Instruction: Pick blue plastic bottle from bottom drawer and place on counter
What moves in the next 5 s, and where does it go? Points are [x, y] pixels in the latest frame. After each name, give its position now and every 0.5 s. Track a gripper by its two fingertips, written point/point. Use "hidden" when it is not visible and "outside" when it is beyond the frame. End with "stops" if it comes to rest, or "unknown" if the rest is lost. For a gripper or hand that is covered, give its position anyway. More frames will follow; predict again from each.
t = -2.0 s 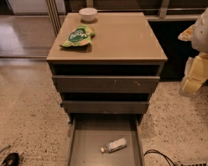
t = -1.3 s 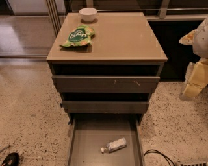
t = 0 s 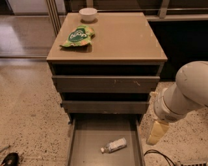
robot gripper: [149, 143]/[150, 94] [148, 143]/[150, 94] [143, 145]/[146, 98] [137, 147]/[140, 104] [134, 148]/[138, 106] [132, 156]/[135, 116] [130, 165]/[134, 126] [127, 165]/[134, 135] [126, 165]/[132, 138] [125, 165]/[131, 137] [124, 165]/[129, 137]

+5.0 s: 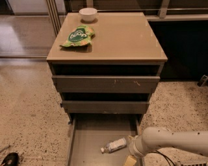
robot gripper: [124, 165]/[129, 137] [122, 164]/[129, 135] [120, 162]/[129, 133] [118, 160]/[128, 131] [116, 158]/[126, 130] [115, 159]/[123, 132] [114, 160]/[122, 132] [110, 159]/[118, 132] [105, 160]/[115, 135] [105, 162]/[116, 138] [105, 161]/[117, 137]

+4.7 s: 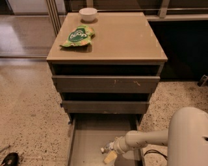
clear plastic bottle with blue label: [114, 146] [114, 146] [114, 146] [114, 146] [114, 146] [114, 146] [114, 146] [114, 146] [114, 146] [112, 153] [110, 160]
robot gripper: [105, 162]/[116, 138] [105, 161]/[117, 137] [106, 159]/[117, 138] [108, 157]/[118, 137] [110, 157]/[120, 135] [110, 157]/[119, 136] [109, 158]/[117, 137] [109, 159]/[116, 138] [108, 159]/[115, 138] [107, 160]/[115, 139] [107, 158]/[115, 139]

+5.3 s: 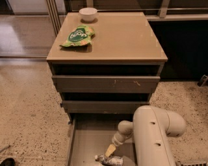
robot gripper: [106, 156]/[114, 138] [102, 153]/[111, 135] [102, 154]/[111, 136] [105, 156]/[113, 139] [106, 157]/[114, 140] [106, 160]/[114, 142] [107, 163]/[115, 145] [104, 165]/[113, 149] [104, 165]/[112, 147] [104, 165]/[112, 147] [103, 165]/[112, 148]

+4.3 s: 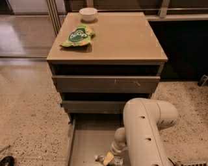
clear plastic bottle with blue label: [110, 160] [110, 160] [110, 160] [110, 160] [110, 160] [108, 163] [108, 163] [107, 163] [107, 163] [107, 163] [108, 161]
robot gripper: [104, 164]/[112, 146] [103, 165]/[112, 148] [102, 165]/[111, 150] [102, 165]/[111, 151] [102, 165]/[111, 151] [102, 165]/[111, 152] [102, 165]/[111, 152] [102, 165]/[111, 152] [101, 165]/[110, 152] [101, 165]/[110, 152] [104, 159]/[109, 151]

